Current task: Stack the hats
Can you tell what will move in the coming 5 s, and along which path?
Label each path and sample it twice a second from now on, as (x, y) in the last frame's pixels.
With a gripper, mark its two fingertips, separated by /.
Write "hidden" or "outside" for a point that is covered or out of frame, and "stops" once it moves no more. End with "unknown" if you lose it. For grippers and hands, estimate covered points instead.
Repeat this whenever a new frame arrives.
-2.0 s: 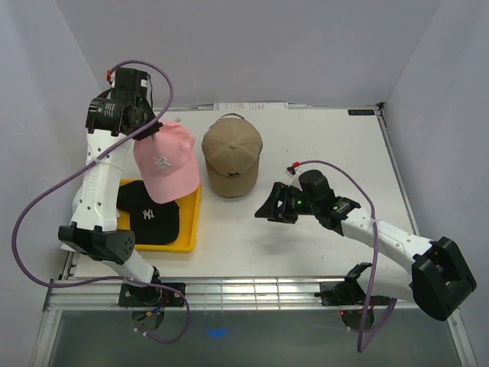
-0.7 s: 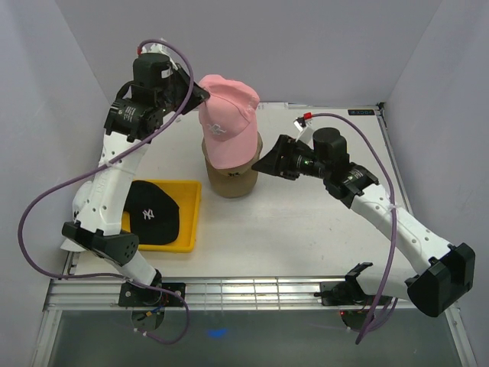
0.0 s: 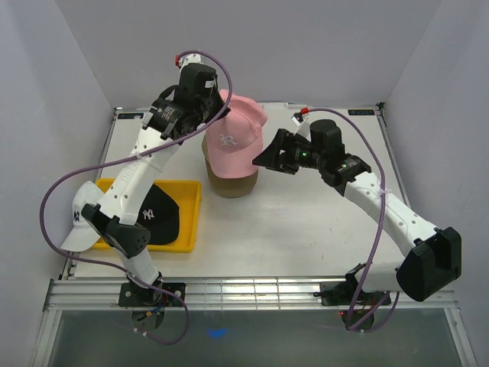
pink cap: (235, 134) (232, 145) (232, 154) (233, 159) stops
robot's left gripper: (223, 107)/(225, 107) (224, 119)/(226, 118) (229, 137)/(230, 137) (224, 148)/(235, 144) (222, 147)/(239, 142) (222, 115)/(241, 110) (228, 121)/(248, 119) (225, 120)/(245, 119) (226, 121)/(245, 120) (225, 125)/(245, 123) (226, 127)/(244, 127)
robot's right gripper: (253, 161)/(265, 166) (253, 163)/(265, 167) (254, 162)/(267, 167) (254, 164)/(267, 169) (261, 160)/(273, 166) (259, 189)/(267, 193) (254, 193)/(261, 198) (246, 192)/(252, 198) (247, 188)/(250, 193) (248, 191)/(249, 193) (254, 193)/(254, 195)

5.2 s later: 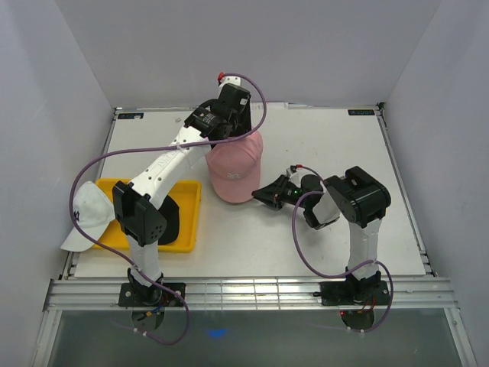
black cap: (149, 212) (149, 212) (149, 212) (149, 212) (149, 212) (149, 212) (150, 212) (156, 212) (162, 205) (162, 170) (173, 149)
robot's left gripper: (226, 128)/(244, 127) (224, 128)/(245, 127) (215, 111)/(239, 109) (159, 130)/(185, 118) (124, 203)/(142, 187) (133, 199)/(152, 183) (138, 204)/(156, 191) (147, 200)/(151, 197) (152, 194)/(152, 194) (148, 161)/(148, 161) (153, 127)/(153, 127)
robot's right gripper: (252, 193)/(253, 195) (254, 197)/(256, 201) (259, 189)/(265, 199) (268, 194)/(277, 202) (270, 208)/(281, 213) (272, 215)/(283, 219) (273, 218)/(283, 222) (273, 220)/(283, 224) (272, 219)/(283, 223) (264, 204)/(275, 207) (228, 176)/(240, 174)

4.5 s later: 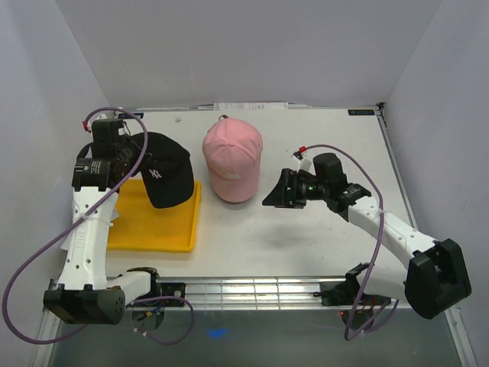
black cap: (162, 167) (174, 148) (188, 133) (196, 129) (210, 111) (230, 73) (228, 108) (230, 129) (233, 137) (235, 145) (235, 146)
robot's left gripper: (147, 158)/(147, 158) (154, 126)/(154, 126) (173, 120)/(173, 120) (178, 119)/(178, 119) (169, 98)/(186, 80) (143, 97)/(162, 77) (155, 117)/(174, 99) (157, 123)/(176, 105) (161, 129)/(179, 112) (171, 146)/(188, 132) (189, 170)/(202, 159)
robot's right gripper: (263, 203)/(273, 205) (226, 174)/(238, 172) (200, 163)/(212, 162) (203, 162)/(206, 163) (214, 133)/(214, 133) (235, 93)/(235, 94) (237, 129)/(237, 130) (240, 148)/(240, 148) (244, 159)/(244, 159) (246, 171)/(246, 171) (254, 161)/(251, 175)

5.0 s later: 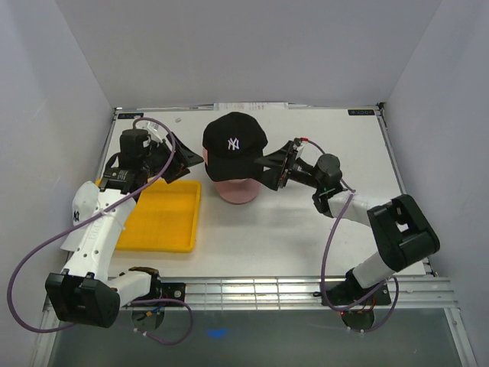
black cap: (235, 146) (235, 146) (235, 146) (234, 146) (232, 147) (231, 142) (228, 132) (236, 144) (239, 157) (238, 161) (237, 163)
robot's left gripper: (189, 170)/(202, 159) (193, 168)/(205, 158) (182, 174)/(196, 165) (180, 180)/(195, 172) (181, 183)/(195, 175) (180, 183)/(195, 176) (180, 183)/(195, 176) (180, 184)/(195, 176) (179, 186)/(194, 178) (178, 189)/(194, 182) (179, 191)/(194, 184)
robot's right gripper: (254, 160)/(251, 174) (247, 170)/(251, 186) (229, 173)/(234, 189) (232, 169)/(234, 180) (232, 167)/(232, 168) (232, 158)/(232, 159) (231, 151)/(231, 152) (242, 171)/(242, 172) (247, 182)/(246, 183) (246, 189)/(246, 190) (245, 191)/(245, 192)

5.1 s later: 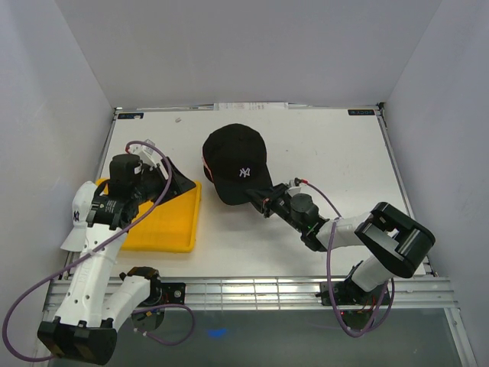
robot's left gripper: (179, 192)/(195, 184) (181, 189)/(196, 181) (182, 187)/(197, 179) (182, 188)/(198, 180) (182, 188)/(198, 180) (182, 188)/(198, 179) (159, 192)/(179, 177) (102, 195)/(122, 174) (88, 214)/(104, 193) (84, 214)/(100, 194) (88, 208)/(96, 196)
robot's right gripper: (245, 191)/(245, 192) (244, 192)/(244, 192) (244, 192)/(244, 193) (242, 192)/(242, 193) (244, 198)/(247, 207) (250, 206)/(255, 217) (261, 221)/(270, 230) (251, 236)/(262, 239) (258, 248)/(269, 249) (259, 251)/(270, 251) (260, 253)/(270, 252)

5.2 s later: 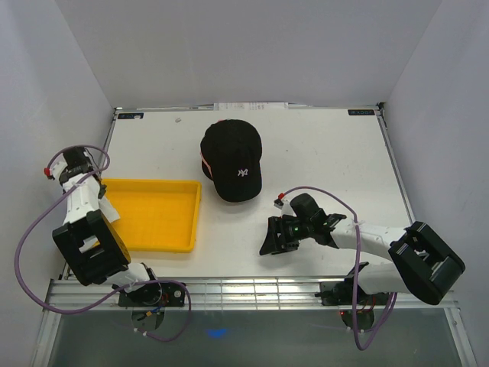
white cap: (90, 216) (89, 208) (86, 182) (99, 175) (113, 172) (127, 170) (136, 168) (140, 167) (161, 155) (194, 92) (232, 70)
robot's left gripper: (93, 206)/(95, 202) (89, 195)/(89, 195) (75, 174)/(75, 174) (85, 166)/(85, 166) (112, 171)/(112, 171) (118, 162)/(118, 162) (121, 159)/(121, 159) (124, 159)/(124, 159) (123, 151)/(121, 127) (106, 121)/(106, 93) (126, 143)/(127, 118)
robot's right gripper: (260, 253)/(270, 253) (260, 253)/(270, 253) (261, 254)/(271, 254) (251, 237)/(261, 235) (204, 209)/(216, 204) (158, 201)/(174, 193) (140, 207)/(157, 197) (147, 199)/(148, 199) (168, 186)/(168, 186) (203, 123)/(203, 123) (245, 83)/(245, 83)

